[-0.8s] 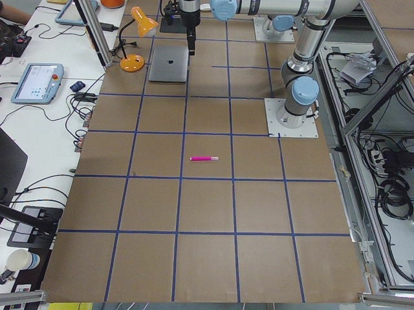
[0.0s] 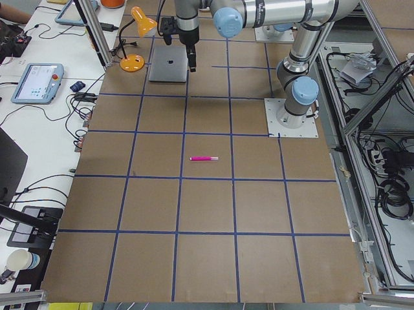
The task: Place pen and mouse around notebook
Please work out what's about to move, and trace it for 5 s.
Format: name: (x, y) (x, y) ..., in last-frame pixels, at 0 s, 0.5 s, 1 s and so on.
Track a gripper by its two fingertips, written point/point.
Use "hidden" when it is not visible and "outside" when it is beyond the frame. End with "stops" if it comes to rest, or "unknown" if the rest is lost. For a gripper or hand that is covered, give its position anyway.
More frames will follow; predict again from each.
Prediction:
pink pen: (204, 158) (204, 158) (204, 158) (204, 158) (204, 158) (204, 146) (205, 126) (206, 103) (208, 75) (207, 72) (206, 69)
white computer mouse: hidden hidden (206, 7) (206, 7) (206, 7) (206, 7) (206, 6) (200, 6) (186, 5) (183, 12) (179, 18)
right gripper: (193, 72)/(193, 66) (199, 124)/(199, 117) (203, 158)/(203, 151) (203, 160)/(203, 154) (203, 161)/(203, 157) (204, 150)/(203, 146) (205, 129)/(203, 126) (206, 105)/(204, 102) (210, 76)/(206, 75) (210, 73)/(204, 72) (211, 70)/(202, 69)
left gripper: outside outside outside outside (207, 10)/(207, 5) (207, 9)/(207, 4) (207, 9)/(207, 4) (200, 9)/(200, 3) (184, 9)/(185, 3) (181, 15)/(182, 9) (178, 21)/(178, 16)

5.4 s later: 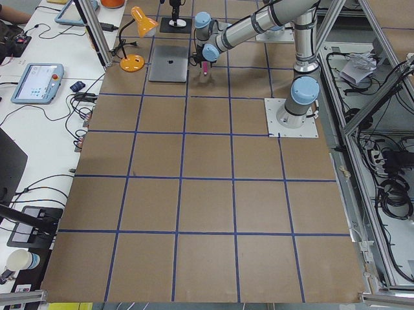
right gripper: (211, 67)/(201, 67) (209, 67)/(201, 69) (207, 67)/(201, 71) (201, 60)/(198, 60) (196, 55)/(195, 50) (195, 54)/(194, 49) (193, 53)/(193, 48) stops

